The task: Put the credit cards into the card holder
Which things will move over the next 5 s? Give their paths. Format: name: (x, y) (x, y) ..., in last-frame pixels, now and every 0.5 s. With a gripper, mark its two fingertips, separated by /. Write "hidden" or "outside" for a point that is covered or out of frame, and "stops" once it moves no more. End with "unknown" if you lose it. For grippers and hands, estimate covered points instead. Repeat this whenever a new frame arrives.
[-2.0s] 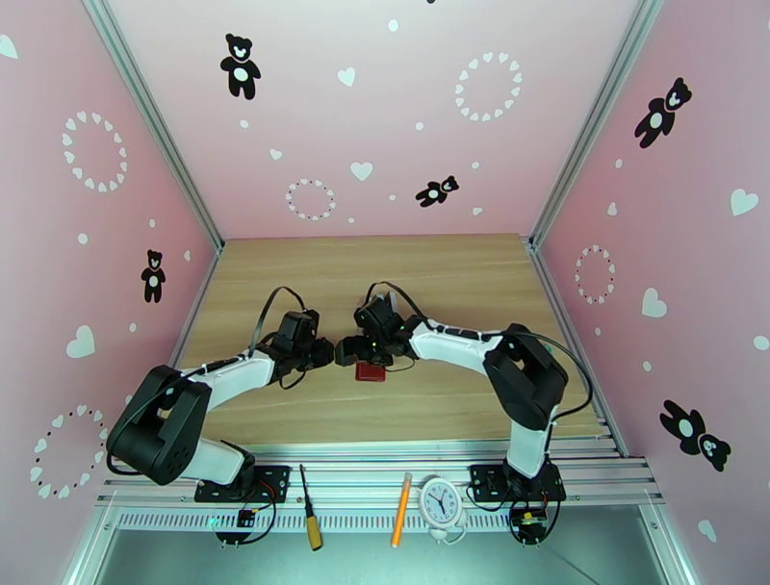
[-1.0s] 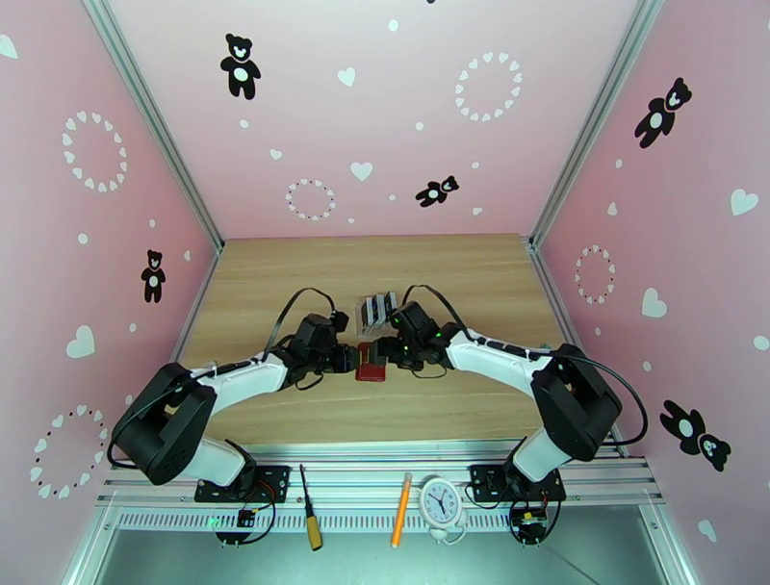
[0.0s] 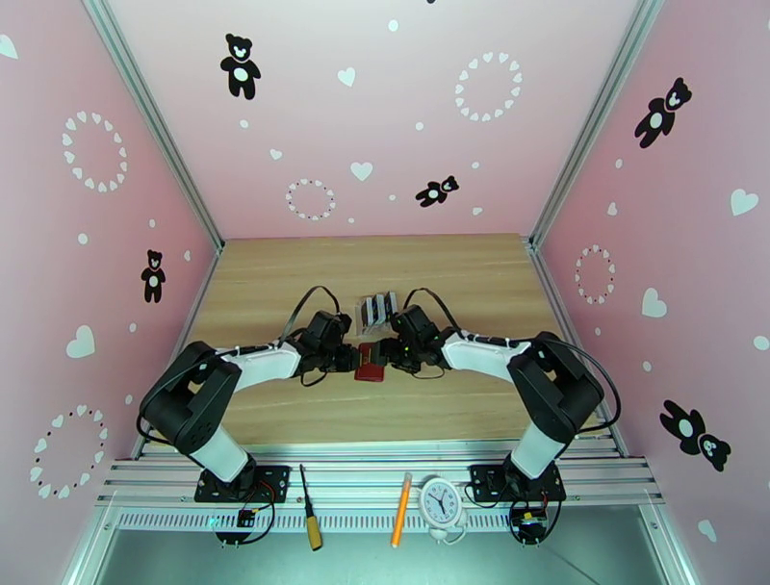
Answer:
red leather card holder: (369, 362) (371, 359) (371, 355) (376, 353) (381, 350) (384, 349) hidden hidden hidden (384, 365) (381, 369)
left gripper: (360, 362)/(359, 357) (361, 360)/(360, 355) (362, 360)/(361, 355) (357, 359)/(355, 355) (352, 359)/(350, 354) (347, 358)/(345, 353) (343, 357)/(341, 352) (339, 355)/(336, 351) (330, 355)/(328, 350) stops

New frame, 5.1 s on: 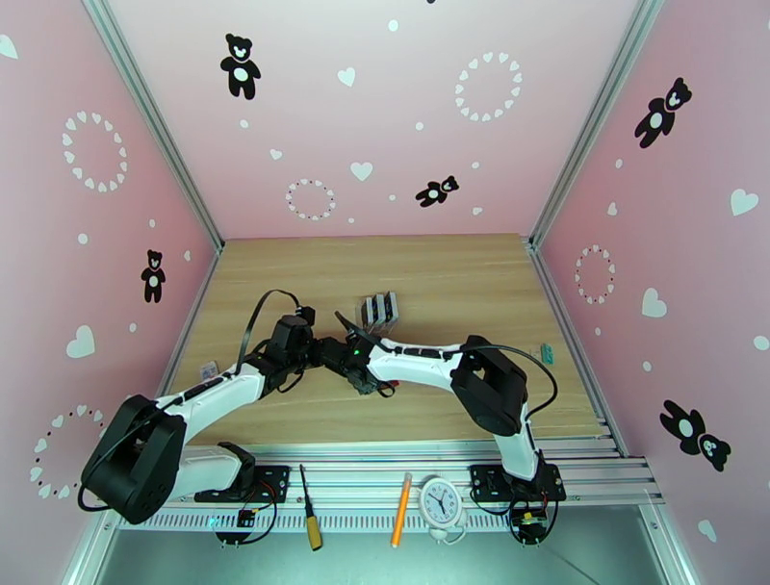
left gripper: (327, 356)/(325, 351) (332, 358)/(330, 353) (337, 360)/(334, 355) (353, 360)/(351, 355) (362, 361)/(360, 356) (368, 363)/(367, 358) (375, 364)/(374, 360) stops
right gripper: (360, 372)/(363, 364) (359, 373)/(363, 363) (359, 374)/(363, 362) (381, 368)/(381, 355) (390, 367)/(390, 355) (396, 368)/(396, 355) (402, 368)/(402, 356) (404, 369)/(404, 358) stops

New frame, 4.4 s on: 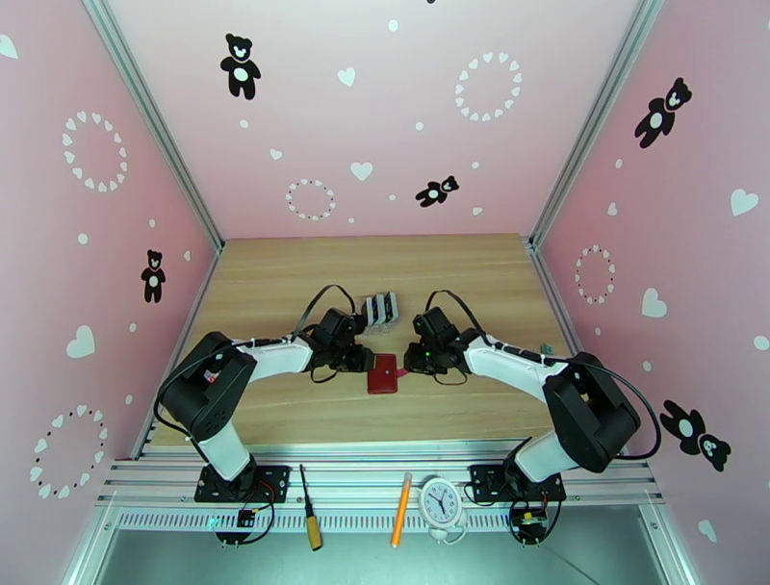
right gripper: (407, 371)/(407, 361) (407, 371)/(407, 362) (408, 372)/(408, 363) (408, 372)/(408, 364) (408, 372)/(408, 365) (407, 371)/(407, 365) (399, 371)/(399, 365) (389, 372)/(389, 365) stops

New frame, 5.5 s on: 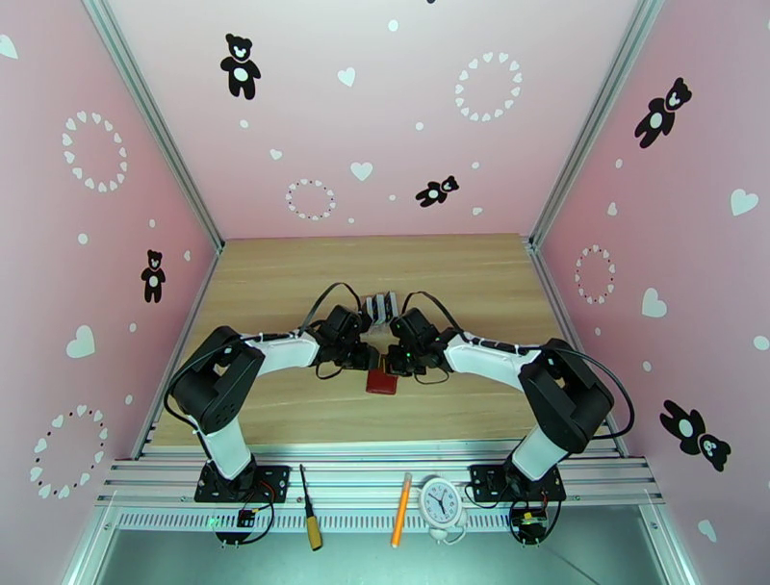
left gripper: (378, 366)/(377, 361) (378, 366)/(377, 361) (378, 366)/(377, 361) (378, 366)/(377, 361) (378, 366)/(377, 361) (376, 367)/(375, 362) (370, 365)/(368, 360) (347, 356)/(342, 349) (326, 344)/(313, 334) (305, 327)/(274, 315) (288, 323)/(243, 319)
right gripper: (385, 371)/(385, 365) (384, 372)/(384, 366) (384, 372)/(384, 366) (381, 372)/(381, 366) (381, 372)/(381, 366) (381, 371)/(381, 365) (386, 367)/(386, 360) (412, 352)/(414, 344) (440, 339)/(446, 328) (470, 333)/(491, 319) (475, 334)/(515, 325)

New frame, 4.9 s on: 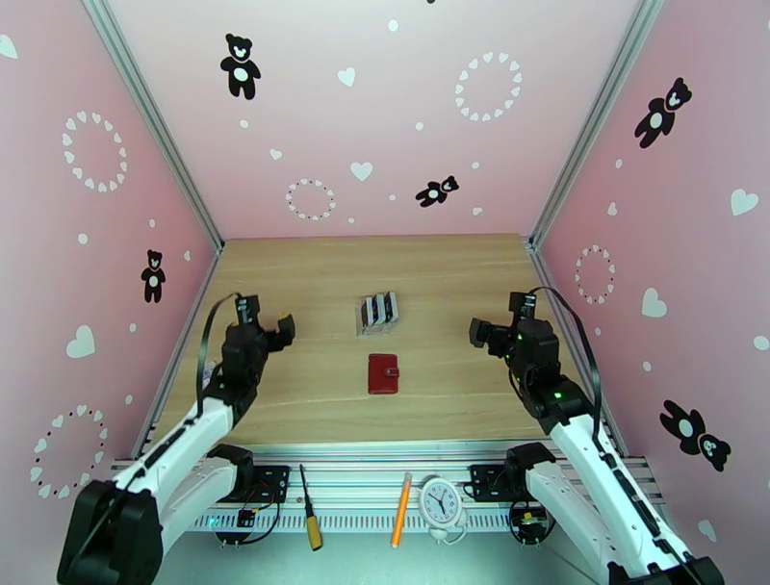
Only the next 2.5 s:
right gripper: (475, 336)/(514, 325) (474, 328)/(518, 323) (471, 321)/(519, 319) (467, 318)/(515, 317) stops

